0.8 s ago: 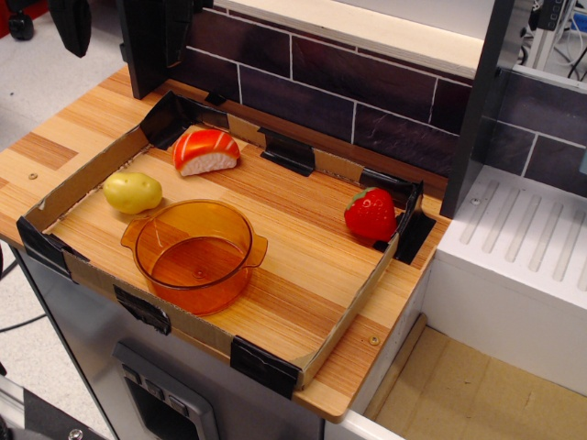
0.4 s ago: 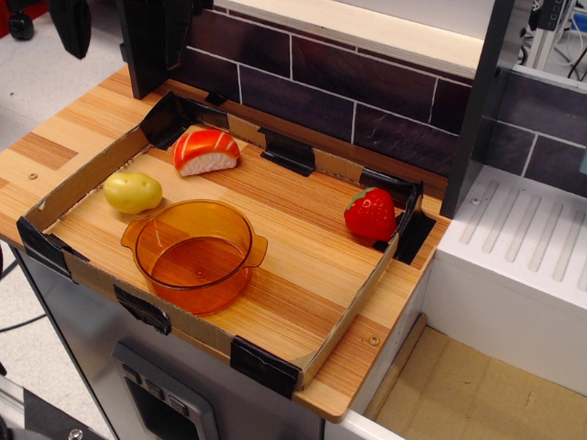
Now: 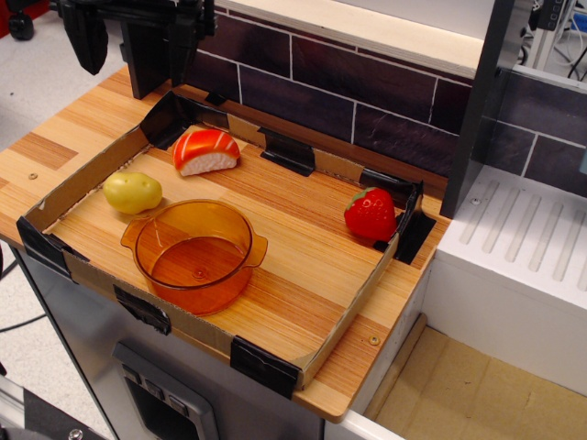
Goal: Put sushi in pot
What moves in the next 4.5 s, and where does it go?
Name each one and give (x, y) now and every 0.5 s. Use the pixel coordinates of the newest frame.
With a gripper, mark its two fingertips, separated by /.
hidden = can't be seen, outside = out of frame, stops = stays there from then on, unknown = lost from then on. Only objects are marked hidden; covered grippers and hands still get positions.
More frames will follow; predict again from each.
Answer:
orange and white salmon sushi: (206, 152) (206, 152) (206, 152) (206, 152) (206, 153) (204, 151) (199, 139) (191, 162) (186, 210) (194, 262)
black robot gripper: (94, 74)/(177, 85) (107, 65)/(166, 84) (137, 76)/(179, 100) (170, 112)/(206, 139) (184, 137)/(215, 164) (191, 143)/(218, 167) (185, 132)/(215, 157) (177, 155)/(207, 182) (172, 203)/(201, 233) (174, 219)/(207, 257)

